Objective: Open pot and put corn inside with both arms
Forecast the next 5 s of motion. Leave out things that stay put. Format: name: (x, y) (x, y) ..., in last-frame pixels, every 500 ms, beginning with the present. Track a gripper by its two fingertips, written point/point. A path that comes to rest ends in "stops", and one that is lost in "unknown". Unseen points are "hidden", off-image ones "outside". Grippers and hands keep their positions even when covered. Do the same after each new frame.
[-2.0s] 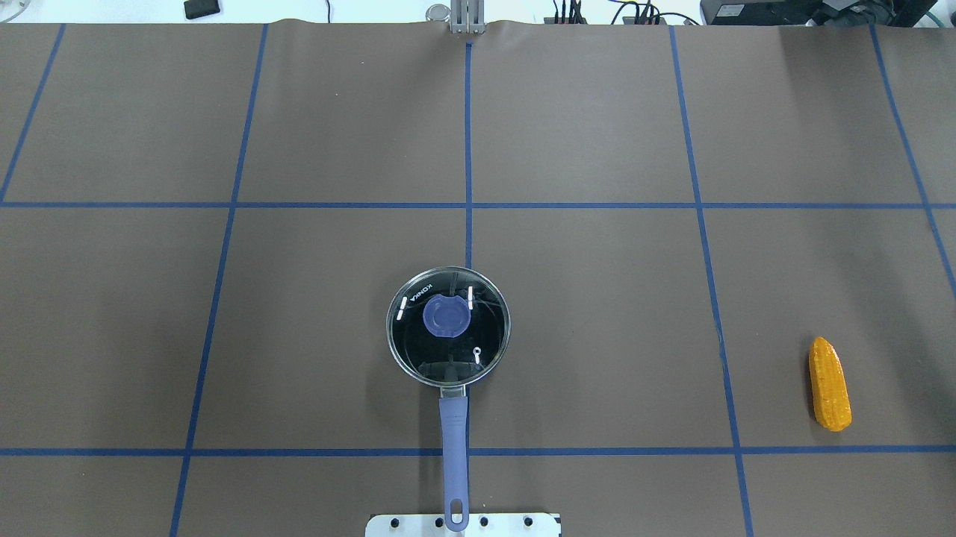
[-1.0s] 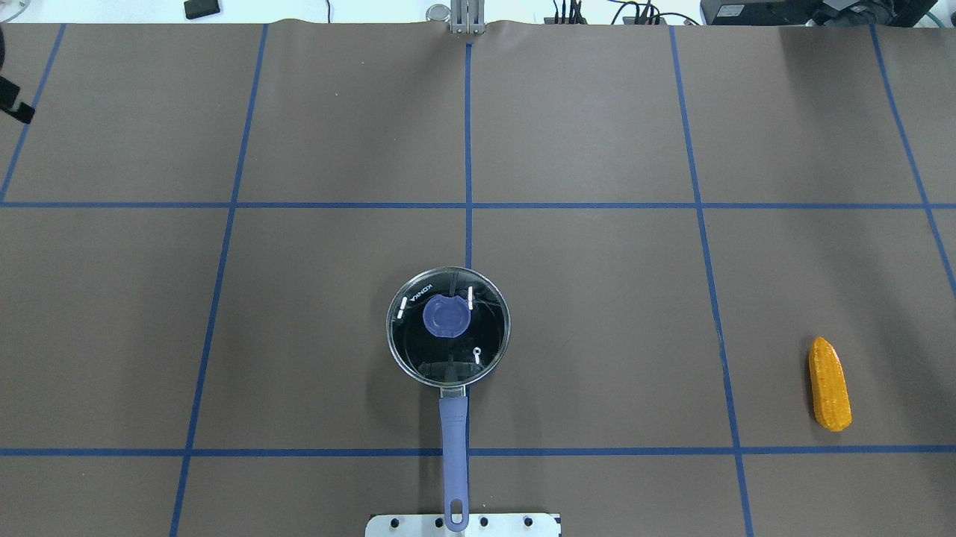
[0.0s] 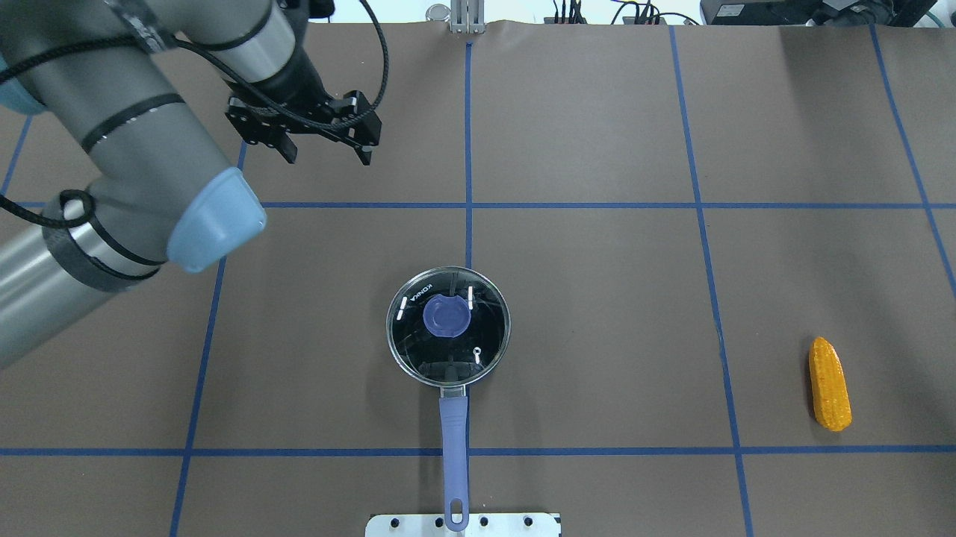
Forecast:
glass lid with blue knob: (448, 327) (448, 327) (448, 327) (448, 327) (448, 327) (451, 327) (453, 325) (451, 326) (451, 318) (437, 297) (411, 270)
robot's left gripper: (299, 159)/(367, 161) (384, 227)/(452, 233) (410, 262)/(476, 271) (412, 278)/(476, 288) (420, 299)/(481, 310) (427, 300)/(480, 310) (431, 302)/(477, 310) (430, 302)/(475, 309) (433, 299)/(476, 306) (416, 262)/(461, 268) (375, 230)/(420, 235)
robot's right gripper: outside outside (919, 298)/outside (881, 321)/(941, 318) (870, 334)/(929, 328) (857, 346)/(915, 337) (837, 354)/(893, 343) (828, 359)/(884, 347) (823, 365)/(879, 352) (797, 369)/(851, 355) (803, 381)/(856, 364)

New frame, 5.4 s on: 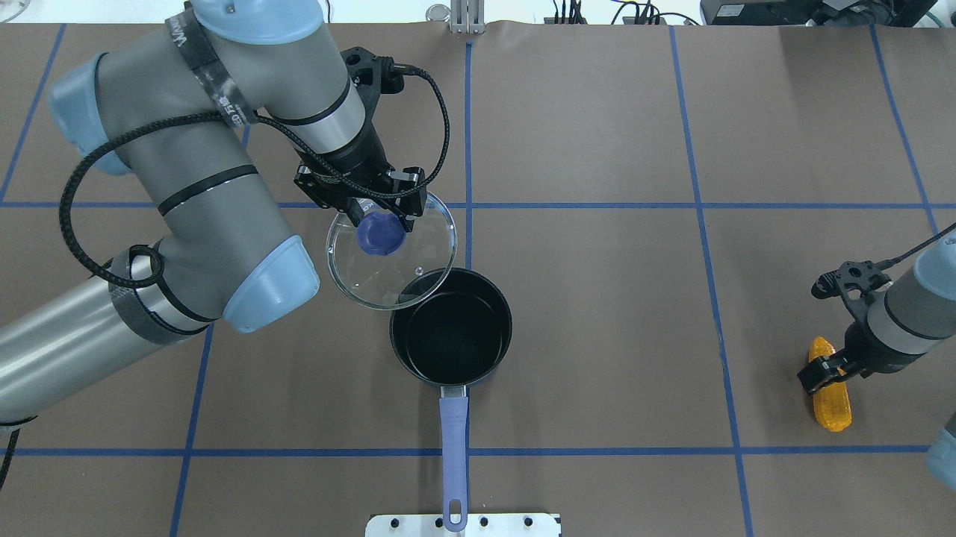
glass lid with blue knob: (391, 249) (366, 228) (319, 227) (267, 230) (212, 238) (164, 247) (151, 257) (156, 263) stops
yellow corn cob: (829, 383) (829, 383) (811, 373) (774, 358) (666, 321) (558, 296) (488, 316) (472, 331) (465, 329) (457, 330) (452, 337)
robot's left gripper: (364, 220)/(408, 225) (342, 202)/(386, 208) (290, 191)/(332, 201) (245, 200)/(284, 213) (188, 203)/(224, 218) (138, 220)/(171, 237) (127, 230)/(157, 247) (116, 227)/(154, 247) (101, 209)/(148, 233) (91, 197)/(140, 220) (85, 173)/(135, 196)
robot's right gripper: (809, 388)/(859, 371) (807, 394)/(850, 378) (806, 394)/(829, 385) (763, 356)/(786, 348) (647, 289)/(675, 283) (541, 301)/(570, 296) (468, 324)/(498, 319) (457, 341)/(485, 336) (449, 336)/(476, 330) (440, 328)/(488, 320) (526, 239)/(586, 240)

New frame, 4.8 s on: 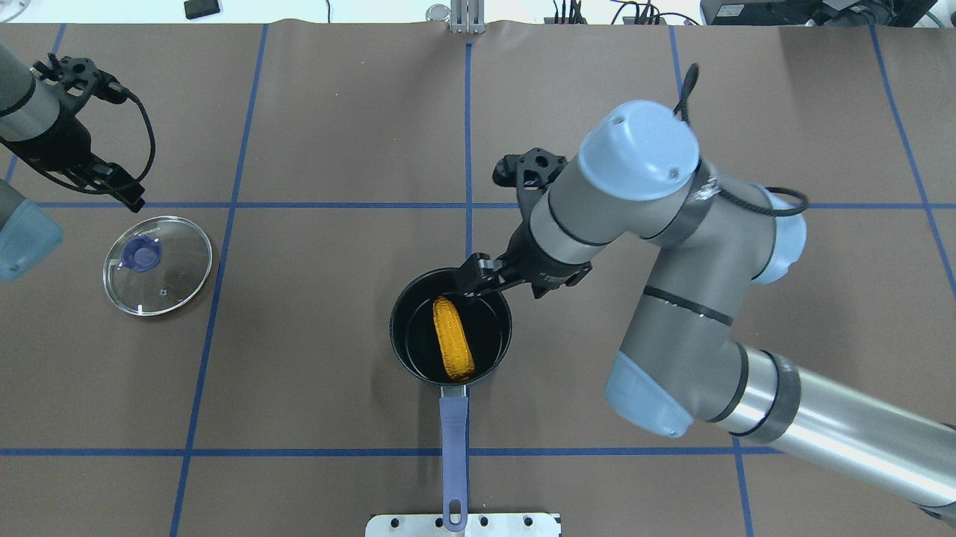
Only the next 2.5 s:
robot's left gripper: (88, 182)/(137, 205) (64, 165)/(111, 188) outside outside outside outside
robot's right gripper: (478, 291)/(539, 286) (627, 166)/(685, 164) (769, 123)/(831, 120) (925, 136)/outside outside outside

